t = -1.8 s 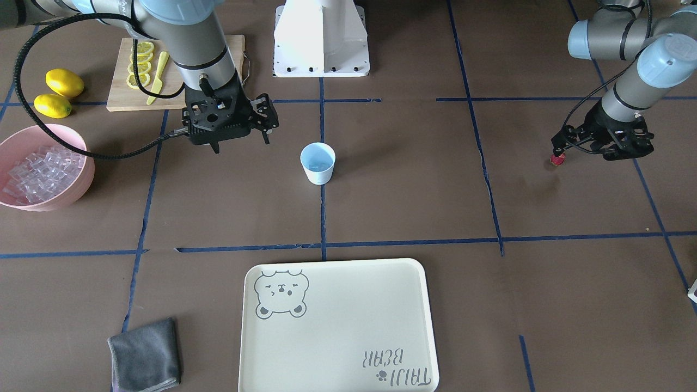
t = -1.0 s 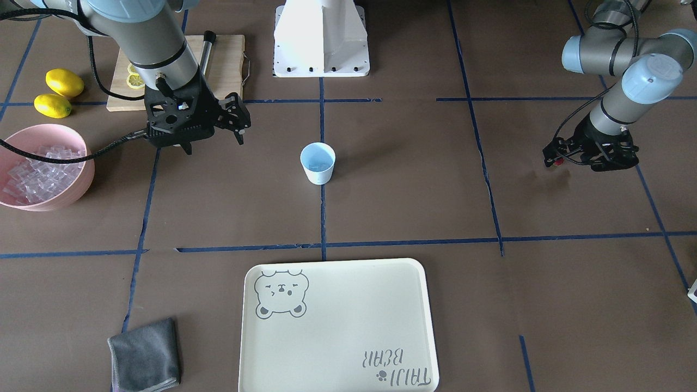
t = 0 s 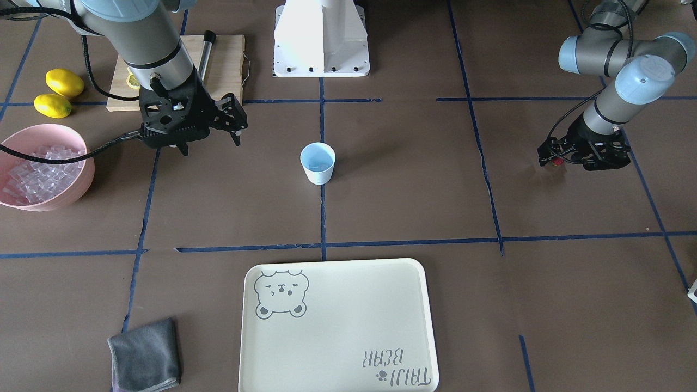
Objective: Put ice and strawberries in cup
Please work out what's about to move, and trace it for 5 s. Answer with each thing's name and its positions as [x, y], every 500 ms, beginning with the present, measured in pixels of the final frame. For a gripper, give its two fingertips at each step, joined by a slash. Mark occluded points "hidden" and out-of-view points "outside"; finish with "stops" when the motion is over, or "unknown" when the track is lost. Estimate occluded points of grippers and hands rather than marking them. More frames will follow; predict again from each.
red strawberry: [558, 160] [558, 160] [557, 159] [541, 142] [502, 131] [432, 133] [383, 140] [335, 148] [319, 149] [314, 150] [314, 159]
robot's left gripper: [572, 161]/[541, 163] [567, 162]/[544, 163] [563, 160]/[552, 160] [555, 141]/[544, 142] [513, 133]/[501, 135] [428, 130]/[416, 133] [376, 136]/[364, 139] [341, 147]/[329, 151] [328, 151]/[316, 154] [325, 146]/[312, 150] [338, 143]/[302, 153]
robot's right gripper: [236, 143]/[188, 152] [234, 143]/[186, 152] [231, 140]/[183, 149] [200, 138]/[150, 149] [106, 156]/[50, 170] outside outside outside outside outside outside

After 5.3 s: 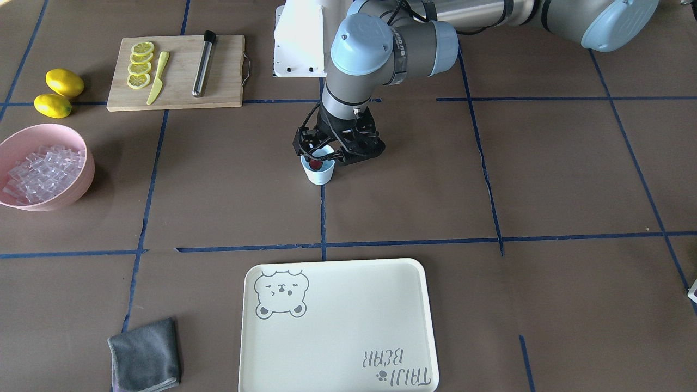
robot's left gripper: [346, 148]/[308, 157] [397, 150]/[357, 157] [500, 132]/[455, 134] [619, 127]/[568, 126] [688, 112]/[640, 114] outside/[670, 128] outside outside outside outside outside

